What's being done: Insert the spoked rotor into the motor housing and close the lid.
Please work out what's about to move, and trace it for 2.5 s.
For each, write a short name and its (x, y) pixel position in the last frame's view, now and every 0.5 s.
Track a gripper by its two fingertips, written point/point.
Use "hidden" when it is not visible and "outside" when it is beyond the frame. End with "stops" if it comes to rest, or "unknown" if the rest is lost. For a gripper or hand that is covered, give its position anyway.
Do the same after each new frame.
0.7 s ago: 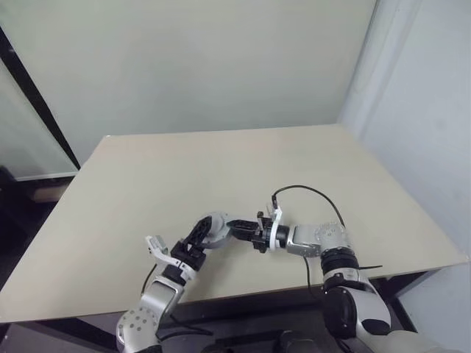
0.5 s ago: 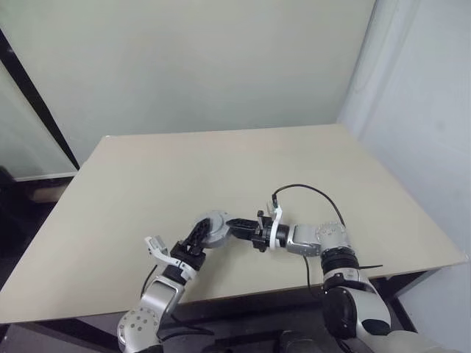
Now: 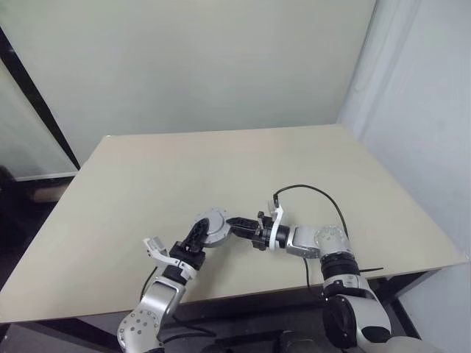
round grey motor housing with lid: (213, 227) (219, 227) (175, 228) (154, 230) (153, 232) (152, 234)
left gripper: (207, 218)/(205, 229) (210, 216)/(208, 228) (169, 217)/(165, 225) (149, 218)/(139, 226) (141, 218)/(120, 229) (146, 210)/(115, 221)
right gripper: (226, 221)/(230, 229) (224, 214)/(235, 232) (220, 227)/(236, 220) (217, 239)/(235, 218) (219, 240)/(236, 218) (226, 237)/(243, 216)

